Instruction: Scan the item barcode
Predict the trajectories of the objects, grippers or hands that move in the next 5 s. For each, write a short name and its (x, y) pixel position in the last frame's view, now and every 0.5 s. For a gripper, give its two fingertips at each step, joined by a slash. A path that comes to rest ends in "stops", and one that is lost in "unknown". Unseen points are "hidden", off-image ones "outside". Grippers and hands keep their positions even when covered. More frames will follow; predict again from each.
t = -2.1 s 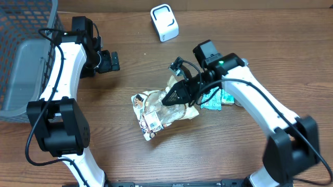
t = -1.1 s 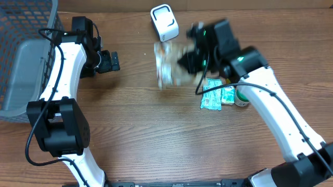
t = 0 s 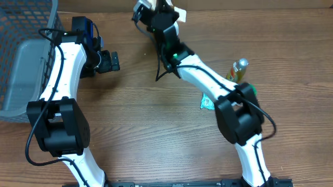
beige snack pouch with clear window: (162, 10) (162, 16) (159, 22) (160, 23) (164, 41) (172, 69) (180, 97) stops
robot's right gripper: (159, 5)/(162, 2) (160, 15)/(162, 12) (155, 24)/(157, 21) (154, 25)/(157, 22) (162, 35)/(166, 33) (185, 77)/(189, 77) (186, 76)/(209, 77) (191, 71)/(215, 73) stops

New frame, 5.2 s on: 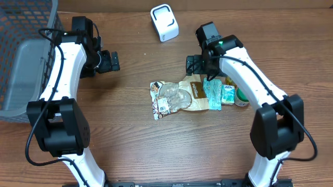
robot's right gripper: (189, 71)/(213, 73) (191, 56)/(220, 56) (224, 79)/(257, 78) (242, 100)/(272, 101) (241, 121)/(267, 120) (245, 114)/(270, 109) (247, 107)/(274, 95) (230, 105)/(255, 98) (224, 109)/(248, 104) stops

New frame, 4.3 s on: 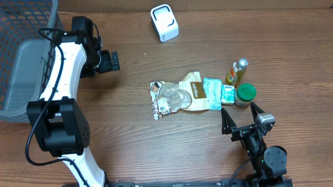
robot's left gripper: (95, 74)/(118, 68) (95, 74)/(118, 68) (95, 74)/(118, 68) (95, 74)/(118, 68) (97, 86)/(120, 80) (97, 91)/(120, 85) (95, 87)/(118, 81) (100, 112)/(122, 107) (99, 108)/(121, 104) (99, 117)/(121, 113) (99, 124)/(121, 120)

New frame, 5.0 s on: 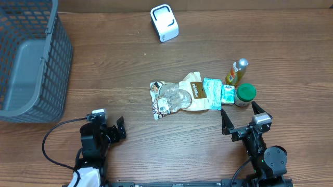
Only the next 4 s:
robot's left gripper: (99, 124)/(121, 120) (98, 129)/(121, 125) (91, 115)/(117, 113) (86, 110)/(113, 109) stops

